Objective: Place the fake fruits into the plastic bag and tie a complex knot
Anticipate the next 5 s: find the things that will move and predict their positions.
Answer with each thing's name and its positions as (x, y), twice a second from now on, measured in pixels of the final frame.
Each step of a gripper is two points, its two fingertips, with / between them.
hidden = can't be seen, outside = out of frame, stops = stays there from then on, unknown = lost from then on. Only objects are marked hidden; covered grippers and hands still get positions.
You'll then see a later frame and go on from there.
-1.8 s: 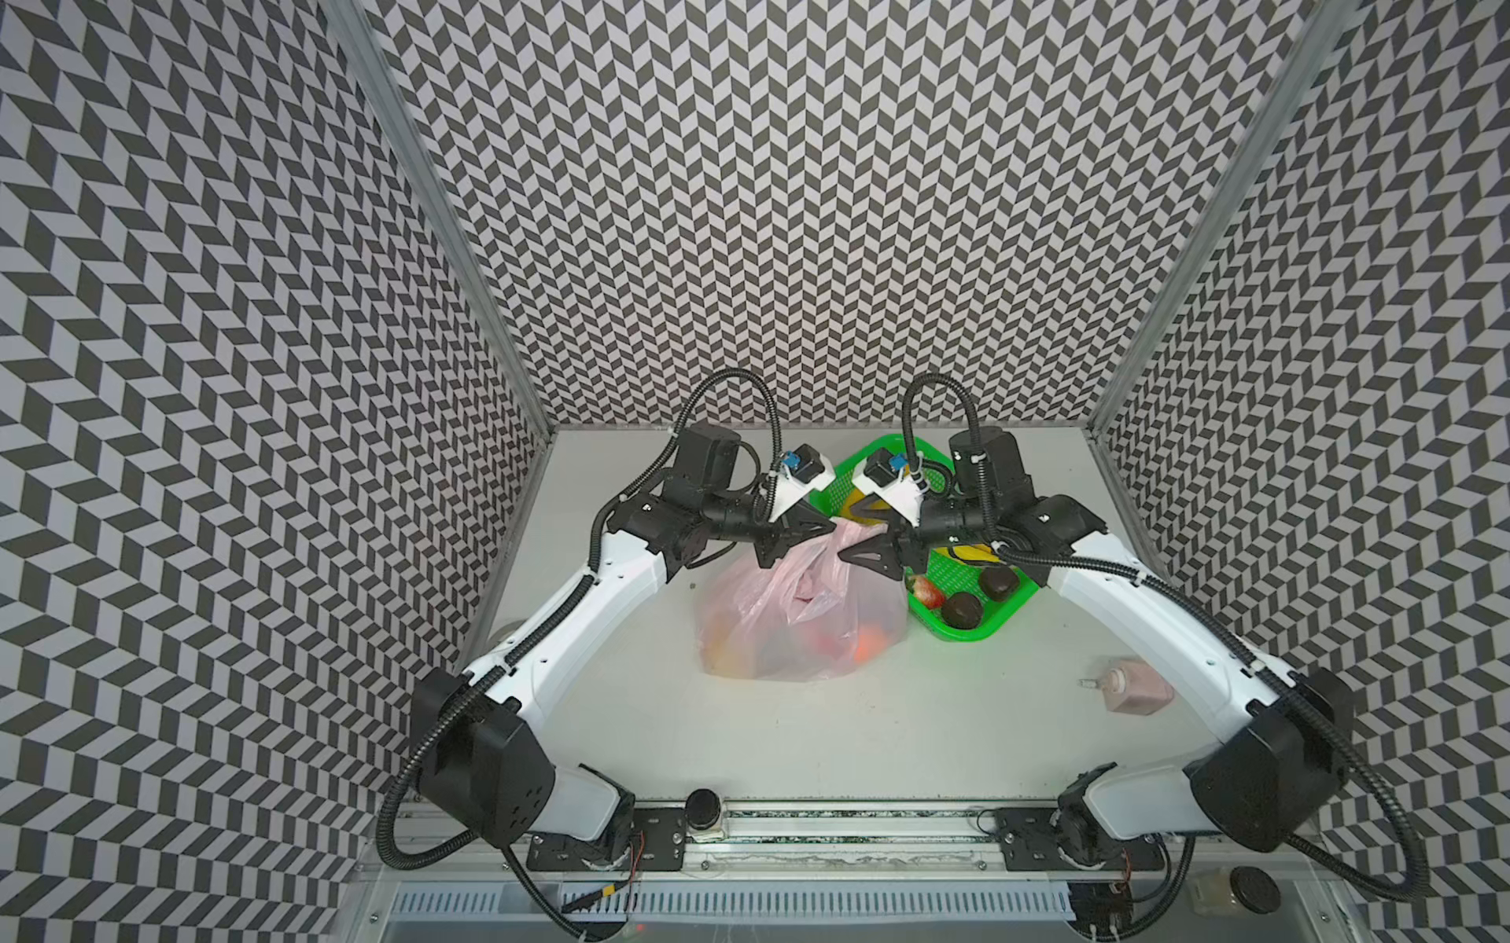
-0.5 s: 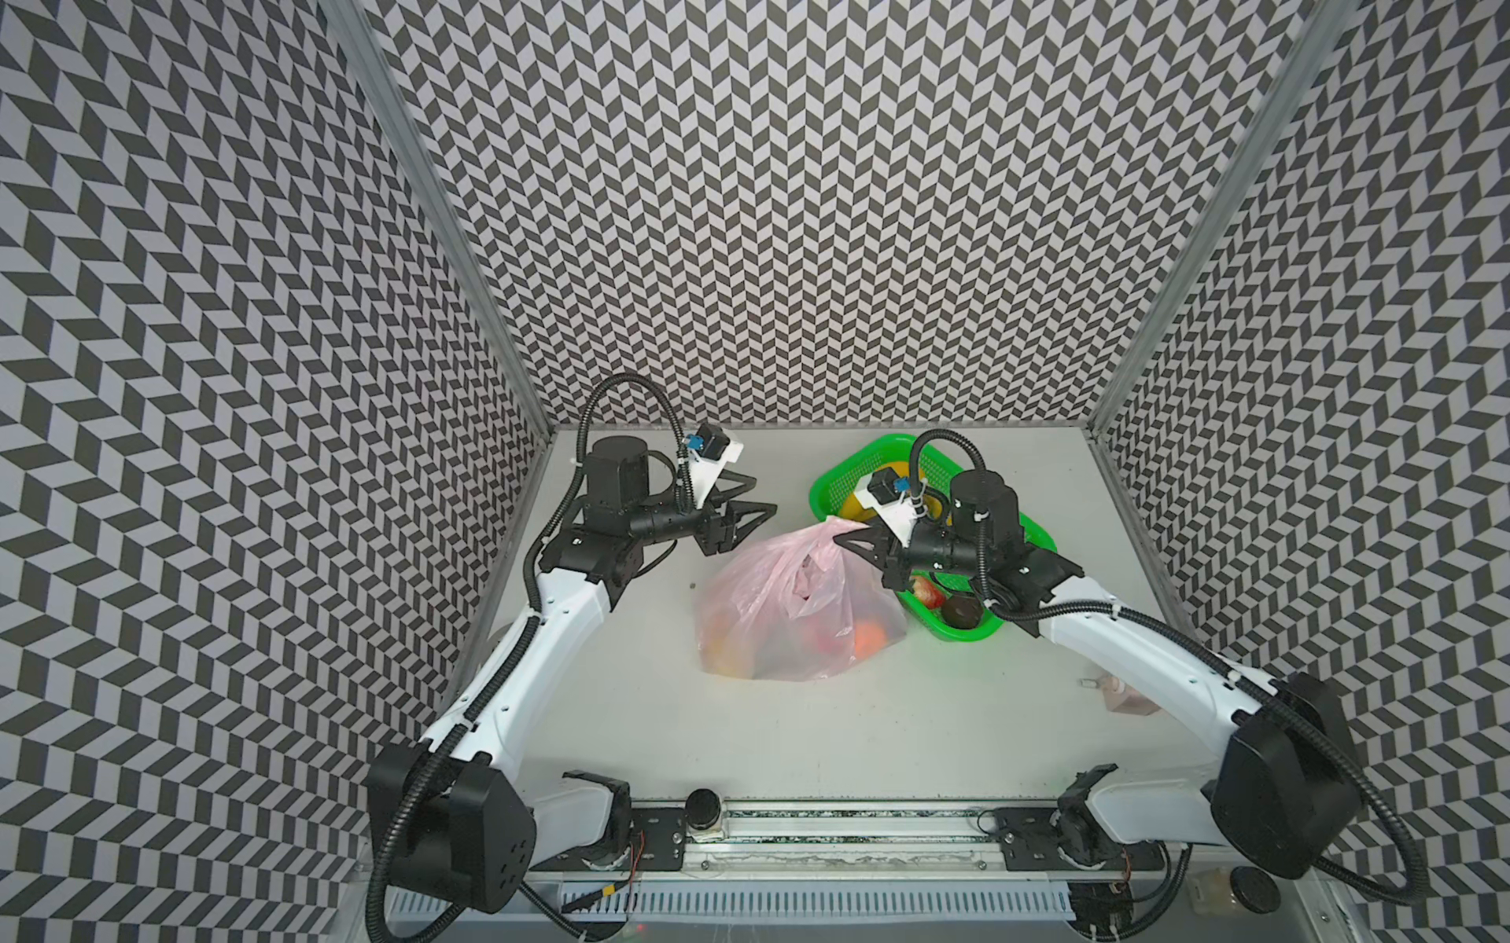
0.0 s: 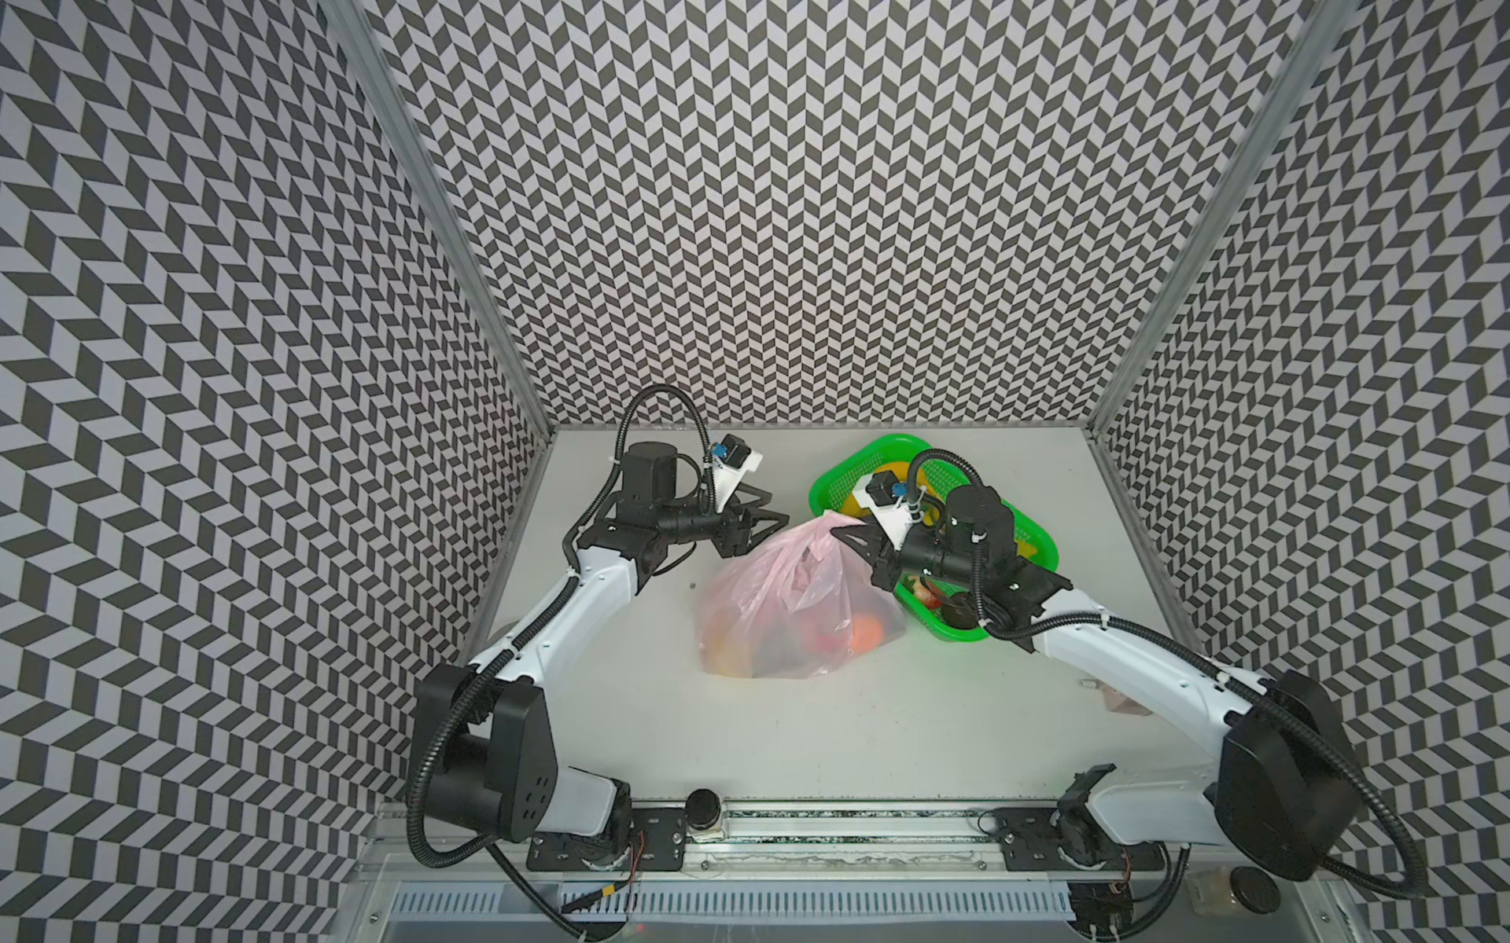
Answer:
robot's left gripper: (772, 497)/(788, 518) (793, 519)/(806, 542) (805, 527)/(815, 553) (812, 531)/(820, 561) (815, 538)/(820, 556) (817, 546)/(817, 547) stops
robot's right gripper: (830, 529)/(831, 527) (833, 528)/(834, 527) (833, 530)/(834, 528) (836, 531)/(837, 529) (831, 536)/(832, 534) (832, 537)/(833, 535) (843, 546)/(865, 513) (902, 570)/(916, 549) (885, 589)/(891, 570) (868, 567)/(874, 548) (860, 555)/(867, 542)

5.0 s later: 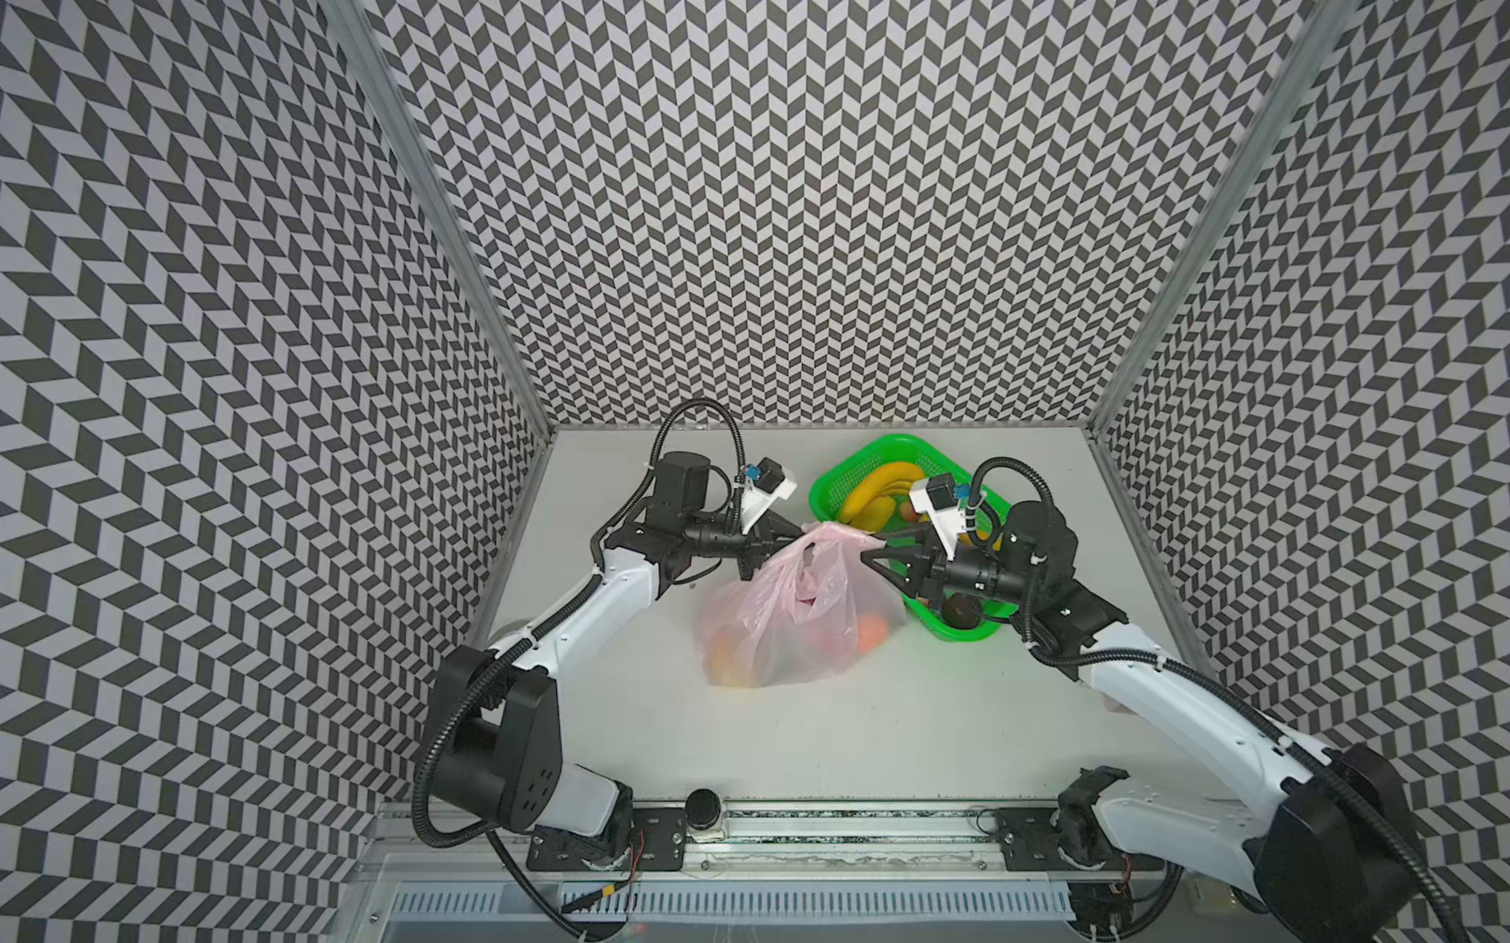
robot's left gripper: (815, 540)/(815, 541) (812, 535)/(813, 536) (788, 533)/(789, 534) (766, 538)/(767, 539) (731, 549)/(732, 549) (702, 567)/(703, 567) (684, 561)/(686, 561) (703, 576)/(717, 561) (735, 593)/(747, 573) (748, 587)/(756, 573) (751, 563)/(751, 563)
robot's right gripper: (860, 555)/(867, 542) (866, 545)/(867, 543) (882, 555)/(883, 554) (894, 566)/(895, 565) (900, 578)/(902, 577) (910, 588)/(912, 588) (914, 594)/(915, 594) (899, 601)/(926, 590) (894, 618)/(925, 602) (888, 624)/(912, 610) (902, 621)/(904, 621)

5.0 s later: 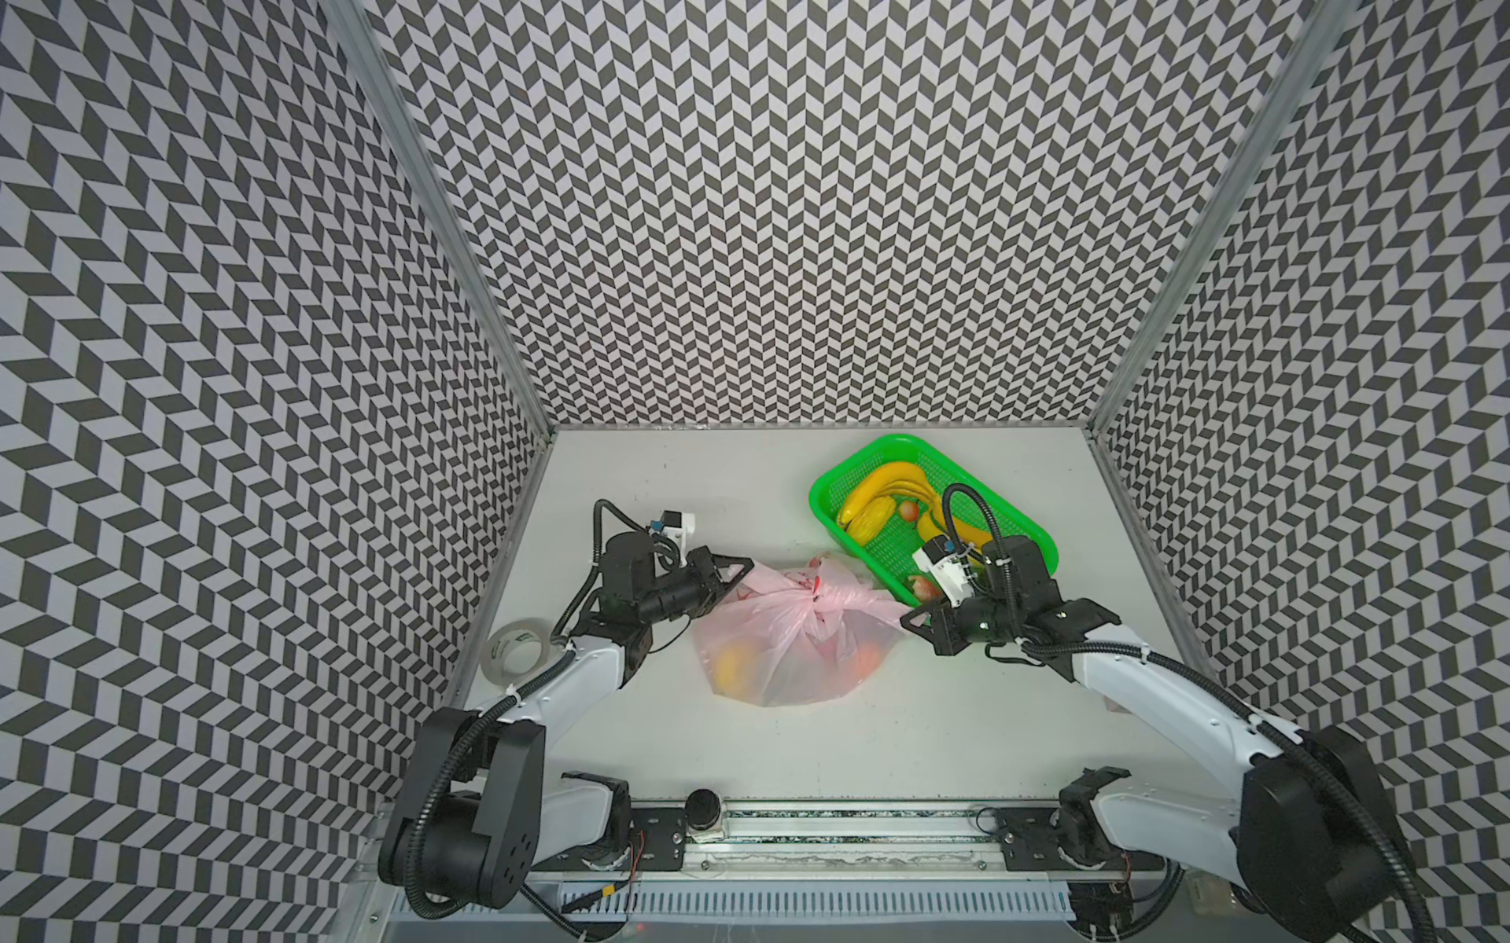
robot's left gripper: (751, 563)/(751, 563) (720, 564)/(721, 563) (688, 554)/(707, 545) (605, 519)/(654, 507) (584, 541)/(636, 524) (566, 545)/(617, 520) (546, 547)/(604, 522) (555, 552)/(616, 537) (582, 539)/(643, 536) (605, 538)/(665, 544) (629, 534)/(687, 546)
robot's right gripper: (902, 621)/(904, 621) (914, 613)/(915, 612) (898, 599)/(927, 586) (986, 522)/(1045, 524) (1017, 560)/(1080, 579) (1006, 559)/(1069, 571) (982, 549)/(1045, 548) (993, 543)/(1055, 545) (996, 530)/(1056, 532) stops

